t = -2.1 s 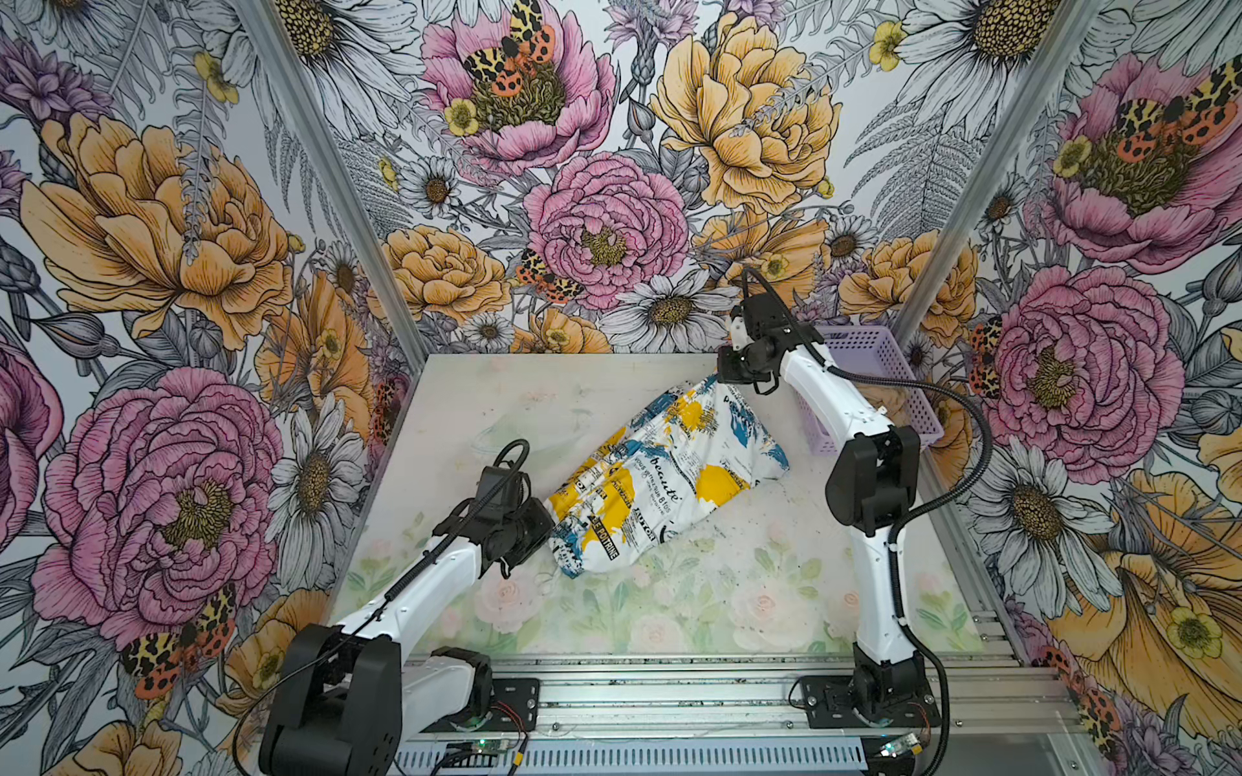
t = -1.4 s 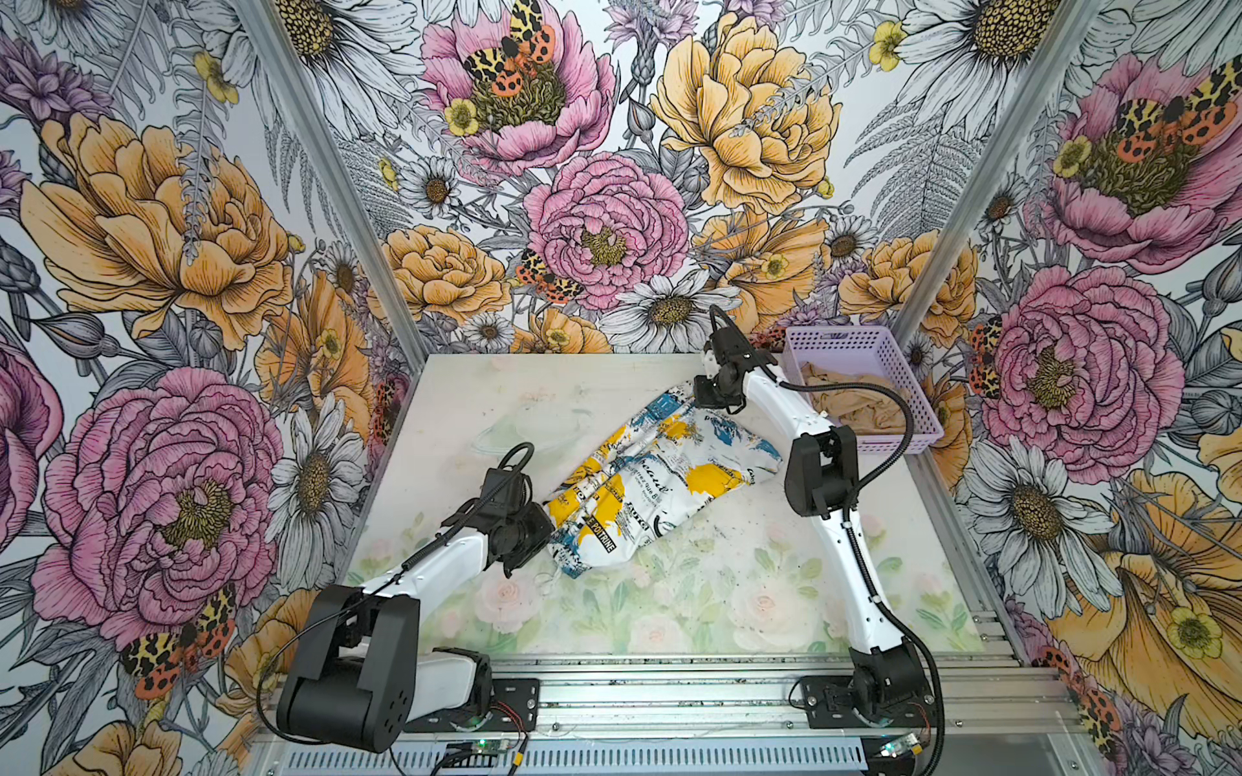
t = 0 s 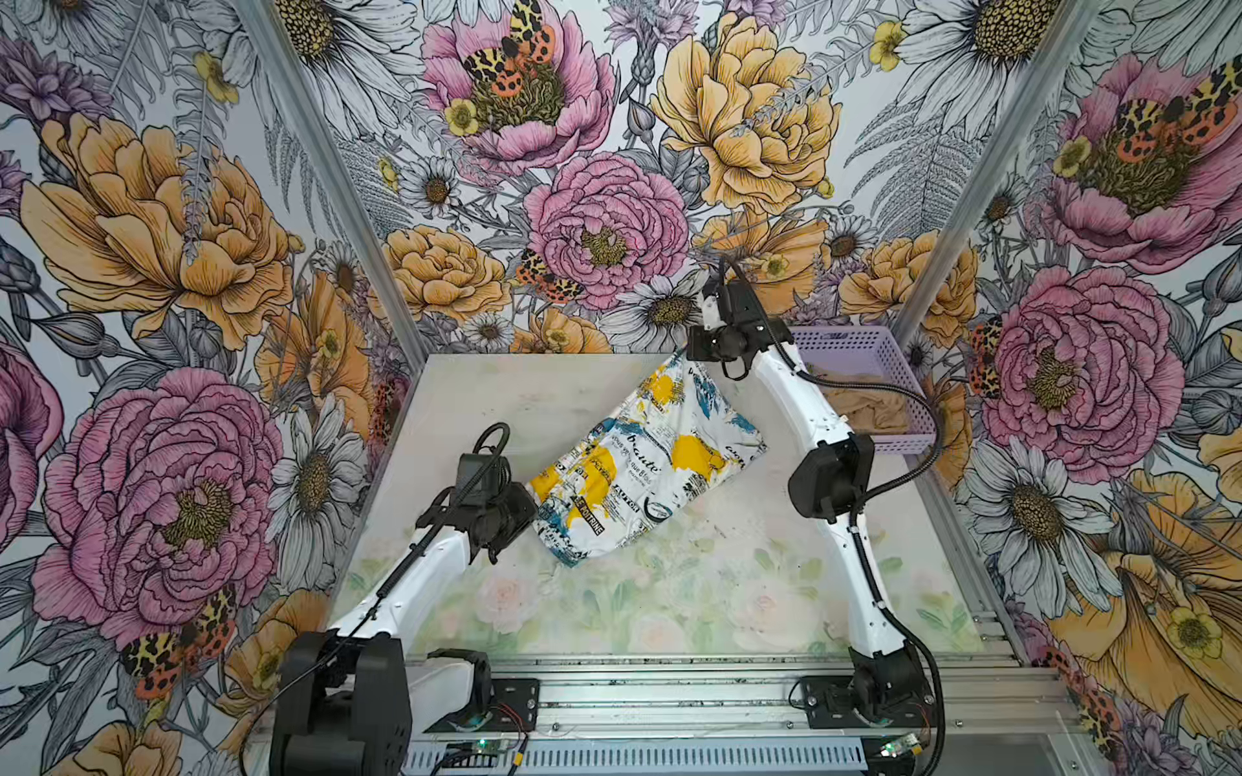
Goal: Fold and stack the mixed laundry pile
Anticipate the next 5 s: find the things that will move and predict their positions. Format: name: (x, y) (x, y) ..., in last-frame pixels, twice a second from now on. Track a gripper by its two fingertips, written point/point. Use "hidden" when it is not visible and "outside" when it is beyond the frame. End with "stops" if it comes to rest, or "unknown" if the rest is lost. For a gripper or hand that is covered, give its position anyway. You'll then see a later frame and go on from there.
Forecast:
white, yellow and blue printed garment: (646, 464) (646, 468) (644, 468) (644, 468) (644, 468) (644, 468) (644, 468) (646, 466) (656, 460) (667, 451) (674, 447)
left gripper: (530, 514)/(536, 506) (530, 514)/(539, 502) (524, 510)/(538, 491) (546, 515)/(561, 495) (561, 521)/(578, 502) (551, 522)/(567, 504) (549, 529)/(563, 510) (554, 538)/(565, 523) (567, 523)/(574, 515) (576, 510)/(584, 503) (583, 502)/(591, 494)
right gripper: (685, 353)/(689, 359) (690, 374)/(694, 381) (701, 376)/(704, 386) (701, 379)/(704, 390) (703, 392)/(707, 406) (711, 415)/(715, 431) (715, 413)/(719, 428) stops

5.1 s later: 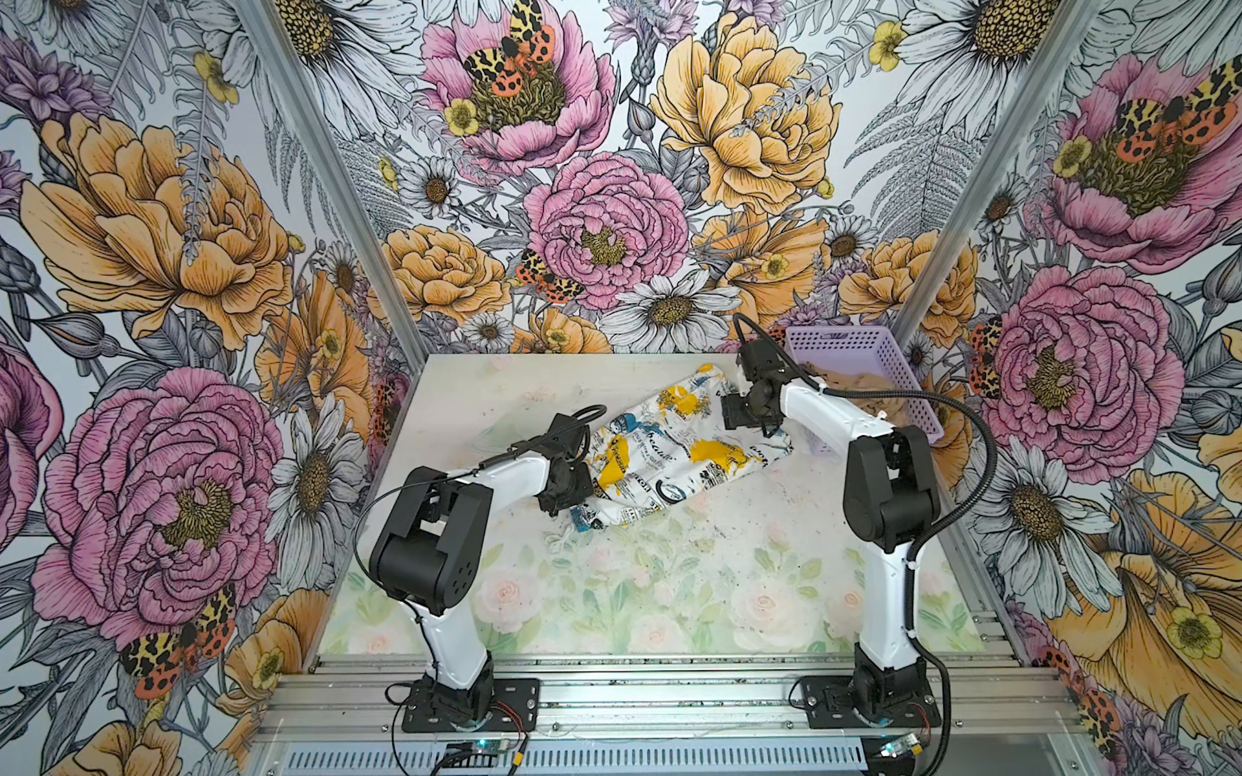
white, yellow and blue printed garment: (675, 446) (650, 461) (627, 474) (609, 483) (599, 488) (604, 486) (611, 484) (618, 482) (626, 480) stops
left gripper: (584, 501)/(592, 493) (553, 505)/(562, 497) (527, 507)/(536, 500) (511, 502)/(521, 497) (505, 493)/(515, 490) (524, 476)/(534, 474) (561, 457)/(571, 455) (605, 438)/(615, 436) (624, 427)/(641, 425) (607, 435)/(638, 429) (576, 479)/(604, 469)
right gripper: (722, 413)/(728, 429) (694, 427)/(700, 439) (655, 448)/(661, 457) (592, 482)/(600, 489) (584, 486)/(593, 493) (658, 459)/(667, 468) (673, 475)/(681, 485) (673, 475)/(681, 485) (683, 471)/(690, 482) (682, 460)/(690, 473) (652, 458)/(661, 472)

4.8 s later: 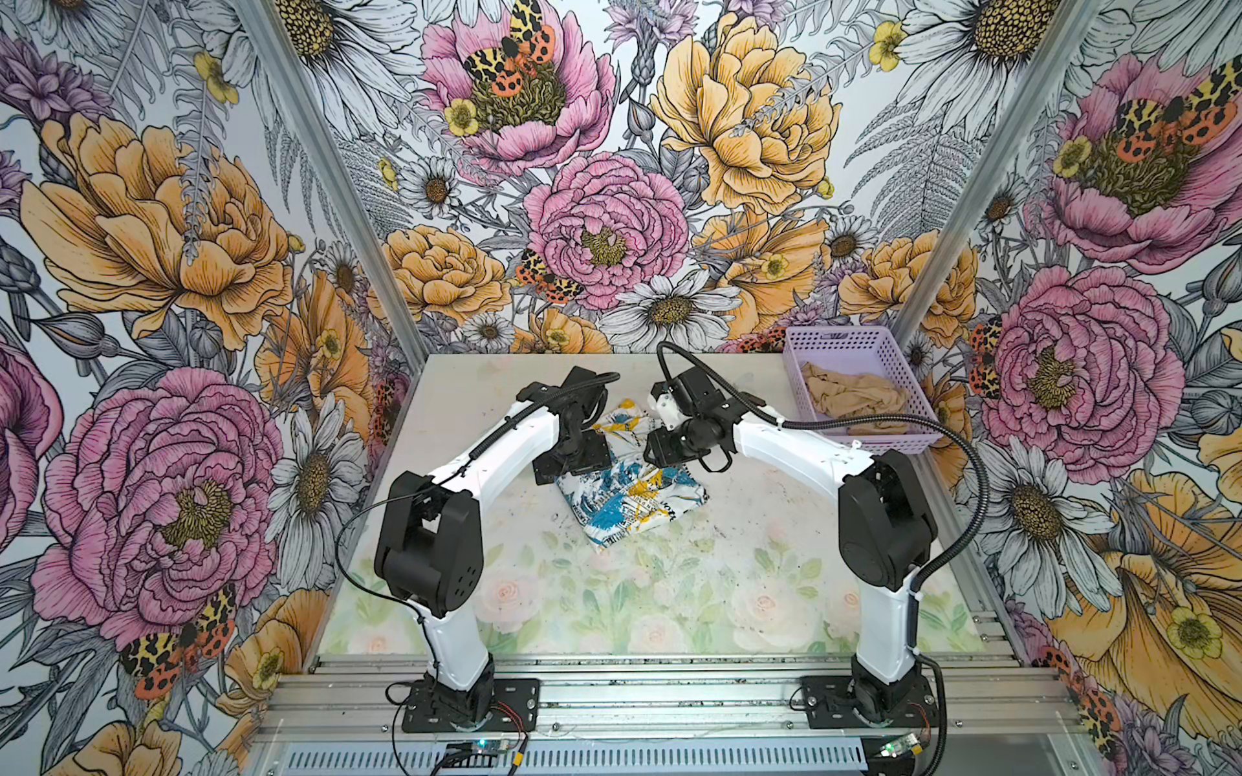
white, yellow and blue printed garment: (627, 477) (629, 477) (629, 477) (629, 477) (631, 477) (632, 476) (632, 476) (643, 469) (661, 457) (675, 448) (659, 466)
left gripper: (578, 477)/(607, 468) (572, 483)/(600, 473) (569, 490)/(598, 480) (564, 495)/(593, 484) stops
right gripper: (642, 454)/(652, 468) (672, 464)/(679, 477) (688, 457)/(695, 470) (654, 433)/(662, 446) (646, 454)/(652, 464) (647, 450)/(653, 459) (648, 446)/(654, 454) (664, 443)/(670, 451) (690, 442)/(695, 449) (710, 441)/(716, 449) (691, 459)/(699, 468)

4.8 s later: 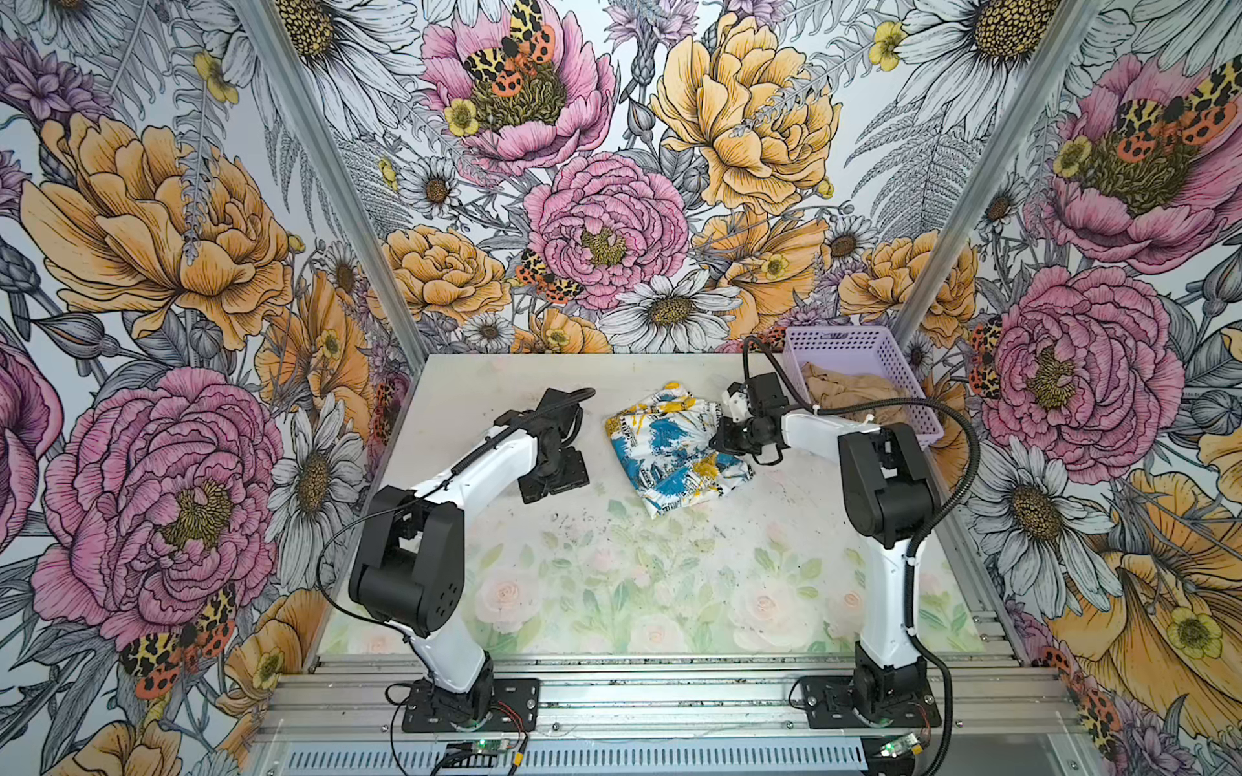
white, yellow and blue printed garment: (675, 448) (635, 493) (636, 496) (637, 497) (637, 497) (640, 496) (650, 493) (662, 489) stops
left gripper: (557, 495)/(588, 483) (553, 501)/(582, 489) (555, 486)/(584, 476) (553, 493)/(581, 482) (548, 499)/(574, 486) (541, 497)/(566, 483) (546, 493)/(571, 481) (568, 490)/(593, 480) (595, 490)/(621, 482) (610, 488)/(637, 481) (614, 482)/(641, 476)
right gripper: (708, 442)/(716, 452) (666, 485)/(673, 493) (671, 470)/(681, 480) (667, 469)/(678, 479) (662, 467)/(674, 477) (657, 454)/(669, 465) (665, 440)/(676, 452) (692, 440)/(702, 452) (702, 444)/(712, 456) (702, 439)/(712, 452) (705, 456)/(712, 469)

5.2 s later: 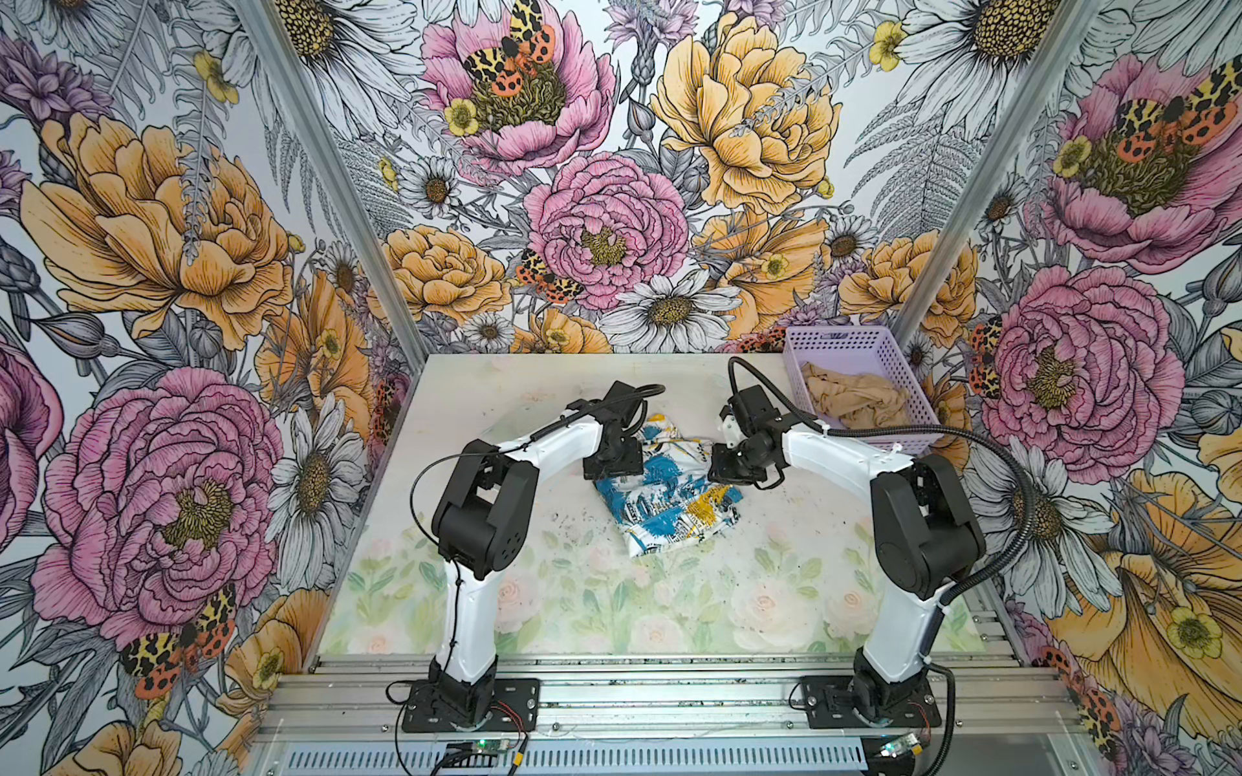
white, yellow and blue printed garment: (664, 487) (664, 487) (660, 492) (647, 490) (631, 491) (627, 501) (627, 501) (627, 501) (627, 499) (625, 491) (623, 483)
left gripper: (615, 479)/(642, 473) (617, 479)/(644, 473) (638, 462)/(659, 460) (624, 479)/(639, 476) (597, 486)/(617, 482) (605, 453)/(629, 449) (613, 471)/(632, 463) (608, 467)/(629, 459) (609, 472)/(628, 465) (603, 463)/(619, 457) (597, 454)/(611, 450)
right gripper: (706, 469)/(712, 483) (708, 473)/(714, 486) (704, 489)/(711, 502) (693, 485)/(698, 497) (677, 454)/(685, 466) (670, 450)/(678, 462) (672, 452)/(679, 464) (673, 452)/(681, 464) (673, 451)/(680, 463) (668, 444)/(675, 454) (663, 436)/(669, 446)

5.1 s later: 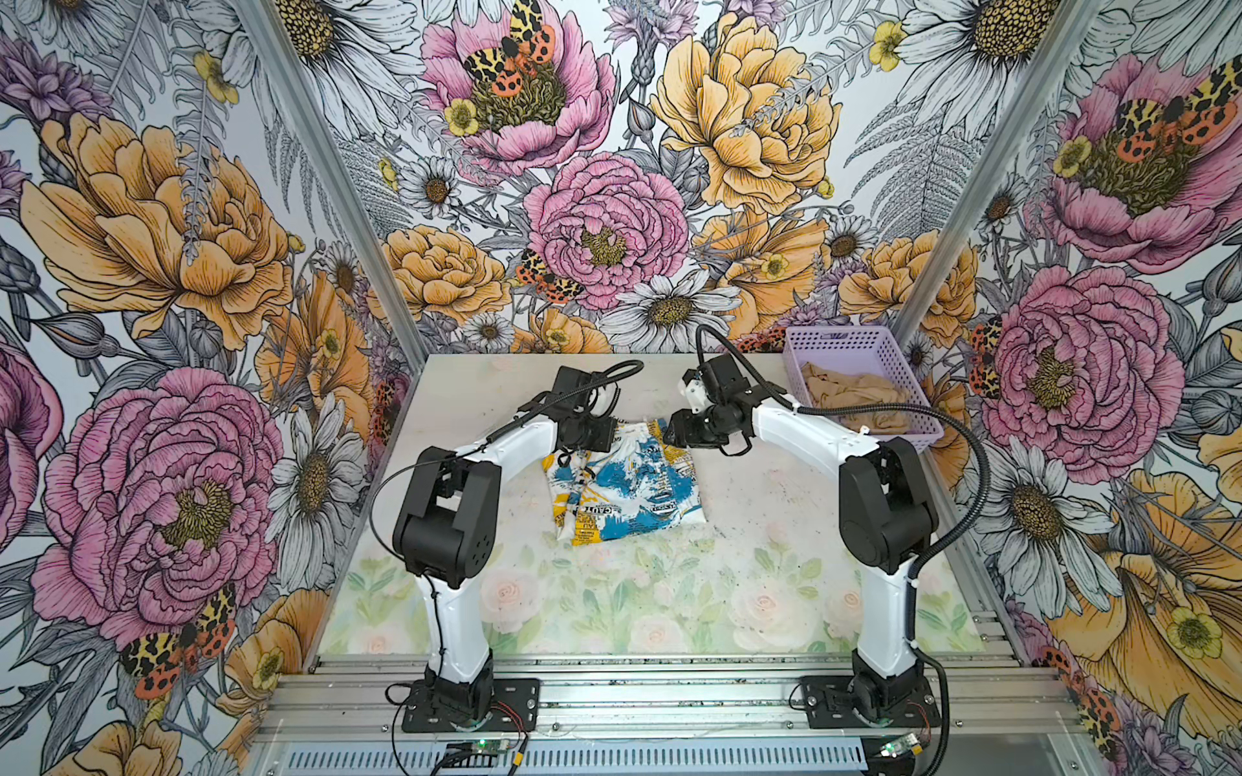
white, yellow and blue printed garment: (623, 481) (617, 481) (603, 479) (595, 479) (595, 479) (598, 479) (598, 479) (598, 479) (595, 481) (590, 486) (584, 490)
left gripper: (596, 452)/(609, 448) (578, 456)/(592, 452) (555, 456)/(569, 450) (545, 456)/(562, 450) (552, 462)/(572, 456) (562, 487)/(585, 478) (562, 509)/(586, 499) (560, 515)/(585, 506) (563, 513)/(588, 504) (573, 509)/(598, 502) (584, 505)/(607, 500)
right gripper: (662, 435)/(668, 444) (644, 448)/(650, 458) (635, 456)/(640, 466) (629, 456)/(635, 468) (625, 442)/(632, 456) (611, 424)/(619, 438) (600, 420)/(608, 434) (609, 412)/(617, 428) (631, 415)/(639, 430) (640, 435)/(649, 449) (650, 454)/(659, 468)

